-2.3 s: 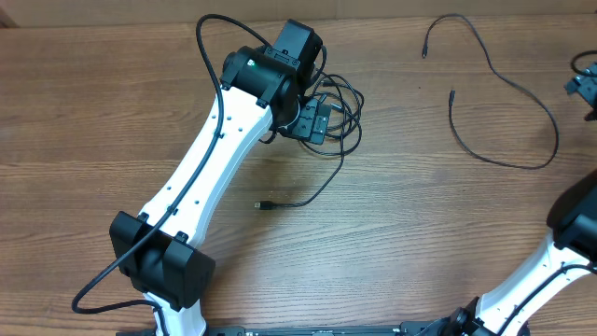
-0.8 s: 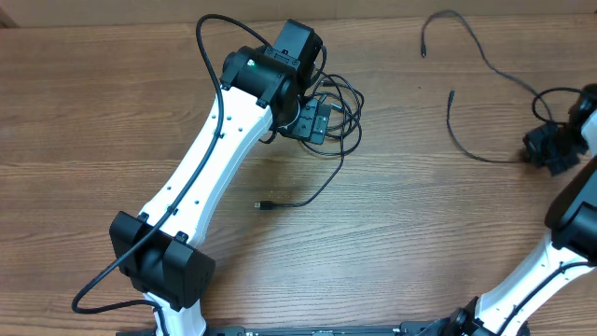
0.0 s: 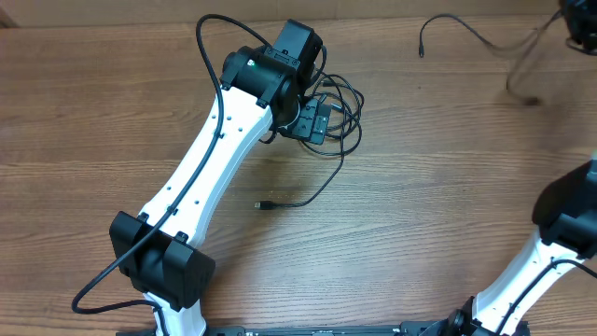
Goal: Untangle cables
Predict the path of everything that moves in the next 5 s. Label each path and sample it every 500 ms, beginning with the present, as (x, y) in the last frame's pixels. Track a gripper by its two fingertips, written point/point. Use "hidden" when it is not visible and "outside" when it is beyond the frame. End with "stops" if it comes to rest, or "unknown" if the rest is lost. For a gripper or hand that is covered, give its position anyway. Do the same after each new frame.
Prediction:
black cable with slim plugs: (502, 50) (526, 74) (528, 84) (528, 84) (528, 84) (528, 84) (528, 83) (526, 75) (520, 48) (517, 45) (515, 43)
robot's right gripper: outside/(563, 17) (527, 55)/(552, 91) outside (573, 127)/(594, 163) (544, 141)/(559, 171) (554, 141)/(561, 157) (558, 147)/(562, 155) (561, 150)/(561, 150) outside (565, 40)/(589, 77) outside

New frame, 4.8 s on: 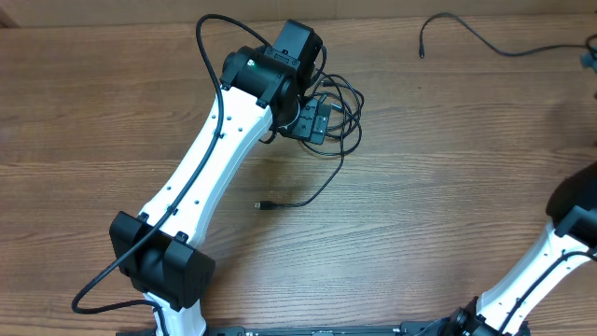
black cable with slim plugs: (515, 43) (515, 43) (515, 43) (515, 43) (515, 43) (518, 44) (524, 48) stops
robot's left gripper: (267, 121)/(316, 131) (267, 121)/(316, 131) (267, 121)/(316, 131) (267, 121)/(316, 131) (267, 121)/(316, 131) (267, 121)/(316, 131) (267, 121)/(316, 131) (267, 121)/(316, 131) (267, 121)/(316, 131) (271, 122)/(319, 130) (178, 130)/(225, 115)
robot's right gripper: (595, 74)/outside outside outside (595, 131)/outside outside (587, 36)/(593, 48) (527, 32)/(546, 62) (552, 42)/(577, 81) (485, 31)/(515, 57) (371, 60)/(408, 63) (326, 96)/(360, 92)

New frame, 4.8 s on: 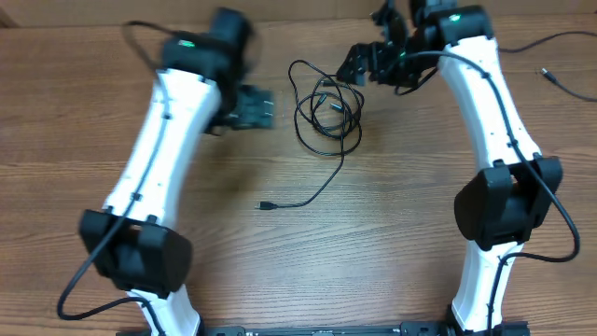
black cable with wide USB plug: (319, 133) (319, 133) (319, 133) (319, 133) (317, 124) (314, 109) (310, 80) (310, 48) (315, 50) (305, 59) (357, 41)
short black looped cable: (330, 116) (330, 116) (330, 116) (330, 116) (331, 112) (332, 106) (324, 107) (313, 114) (316, 117) (315, 117) (347, 114)
robot's left gripper: (211, 129)/(260, 123) (167, 131)/(213, 113) stops
robot's right gripper: (340, 86)/(375, 84) (317, 107)/(347, 98) (327, 91)/(354, 82) (333, 88)/(341, 86) (325, 91)/(340, 86) (333, 87)/(333, 87) (335, 23)/(335, 23) outside outside outside outside

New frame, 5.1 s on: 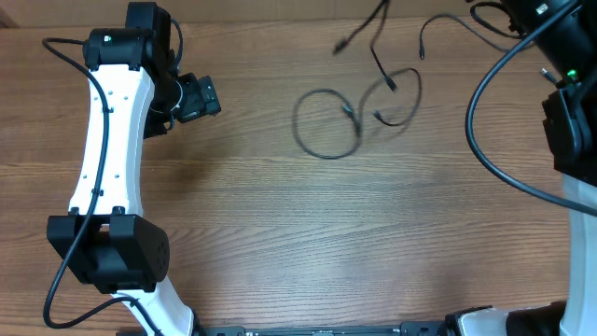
black cable with wide USB plug: (370, 35) (312, 52) (420, 49) (558, 74) (522, 78) (555, 91) (525, 70) (514, 76) (530, 93) (538, 118) (538, 118)
short black looped cable: (355, 114) (374, 122) stops
robot's right gripper: outside outside outside outside outside outside (585, 17)/(585, 17) (575, 63)/(575, 63) outside outside outside

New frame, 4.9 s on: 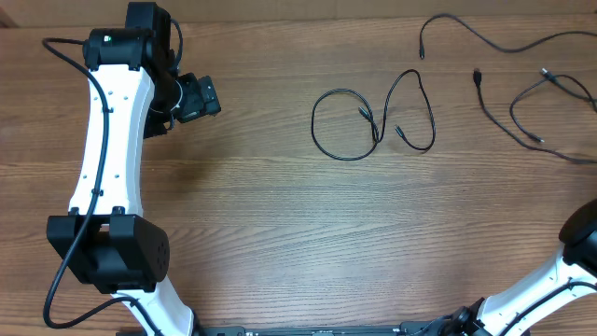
short black looped cable: (375, 119) (375, 119) (375, 119) (367, 117) (358, 116) (359, 114) (344, 126) (311, 137) (274, 147) stops
robot's right gripper: outside (496, 71)/(524, 95) (375, 81)/(409, 91) (351, 96)/(352, 96) (291, 114)/(291, 114) (338, 96)/(362, 94) (328, 135)/(333, 134) (282, 136)/(284, 135) (316, 82)/(355, 79) (509, 45)/(552, 66) (512, 77)/(544, 96)

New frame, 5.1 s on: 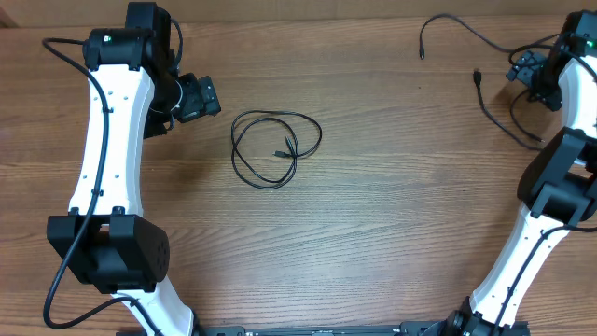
black cable with wide USB plug: (538, 118) (538, 118) (534, 118) (529, 118) (524, 119) (516, 122) (511, 124) (511, 124) (512, 124) stops
robot's right gripper: (513, 80)/(543, 99) (512, 95)/(517, 99) (497, 105)/(497, 105) (480, 104)/(480, 104) (455, 110)/(455, 110) (451, 127)/(451, 127) (464, 118)/(488, 132) (533, 112)/(570, 140) (567, 126)/(595, 154) (569, 144)/(582, 156) (595, 142)/(595, 142)

